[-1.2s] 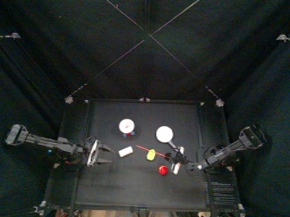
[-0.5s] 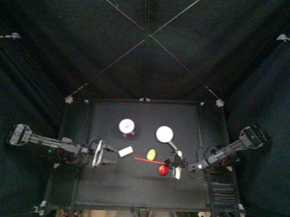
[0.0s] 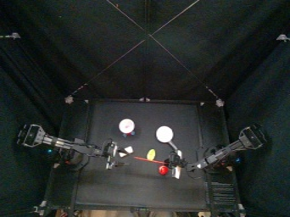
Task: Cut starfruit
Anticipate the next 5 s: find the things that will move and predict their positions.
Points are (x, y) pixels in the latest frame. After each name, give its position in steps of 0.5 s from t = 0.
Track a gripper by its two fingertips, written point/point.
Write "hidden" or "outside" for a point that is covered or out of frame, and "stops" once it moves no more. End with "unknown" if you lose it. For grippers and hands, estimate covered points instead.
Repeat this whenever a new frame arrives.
red knife: (154, 161) (153, 159) (153, 159) (152, 159) (153, 158) (153, 156) stops
robot's left gripper: (128, 153)/(126, 165) (136, 152)/(135, 163) (139, 150)/(138, 161) (139, 153)/(138, 159) (139, 155)/(139, 158) (141, 153)/(141, 156) (144, 151)/(144, 153) stops
robot's right gripper: (162, 164)/(163, 163) (162, 162)/(162, 161) (162, 162)/(162, 161) (162, 162)/(162, 161) (162, 161)/(162, 160) (162, 159)/(163, 158) stops

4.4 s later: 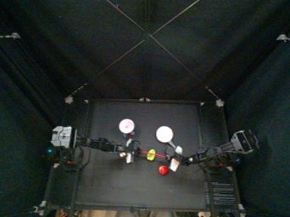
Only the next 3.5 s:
yellow-green toy starfruit half: (150, 157) (151, 157) (151, 156) (151, 156) (151, 160) (150, 165) (150, 172) (150, 172)

